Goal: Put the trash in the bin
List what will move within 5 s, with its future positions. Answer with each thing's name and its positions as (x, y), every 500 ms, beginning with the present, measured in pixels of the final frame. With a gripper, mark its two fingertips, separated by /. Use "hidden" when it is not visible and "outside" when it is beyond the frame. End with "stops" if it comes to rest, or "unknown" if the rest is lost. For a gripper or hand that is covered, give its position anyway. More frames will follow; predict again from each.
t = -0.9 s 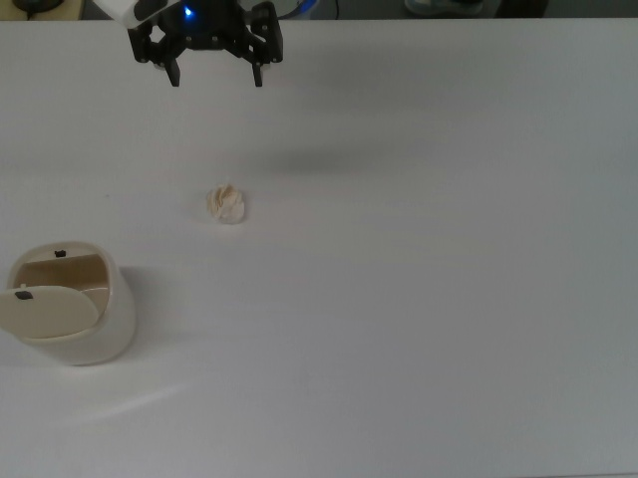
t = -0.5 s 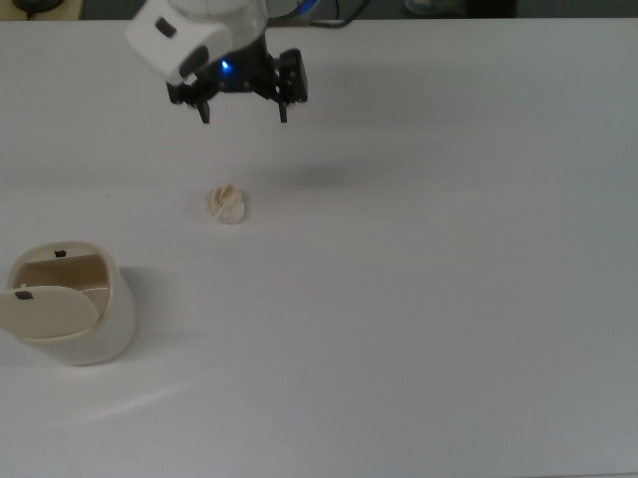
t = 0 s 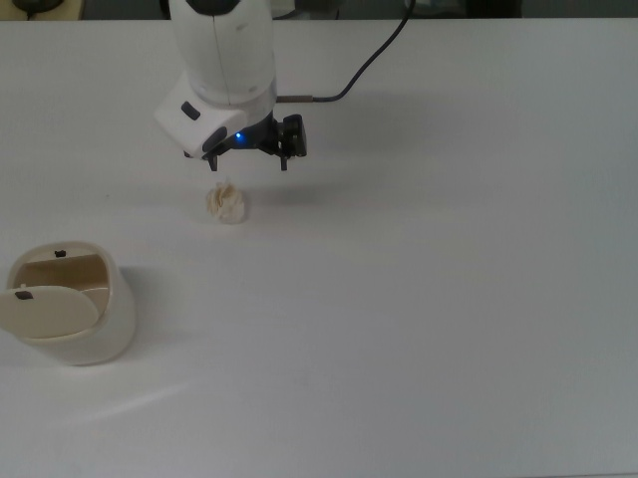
crumpled paper ball: (226, 203) (226, 203) (226, 203) (220, 207) (187, 213) (98, 212) (44, 257) (68, 284) (77, 297) stops
gripper: (217, 166)/(280, 166) (206, 181)/(265, 182) (194, 196)/(250, 200) (202, 204)/(239, 209) (184, 210)/(207, 215) (90, 204)/(112, 213) (42, 256)/(55, 264) (29, 250)/(68, 276) (62, 195)/(123, 226) (94, 75)/(167, 92) (94, 38)/(171, 45)

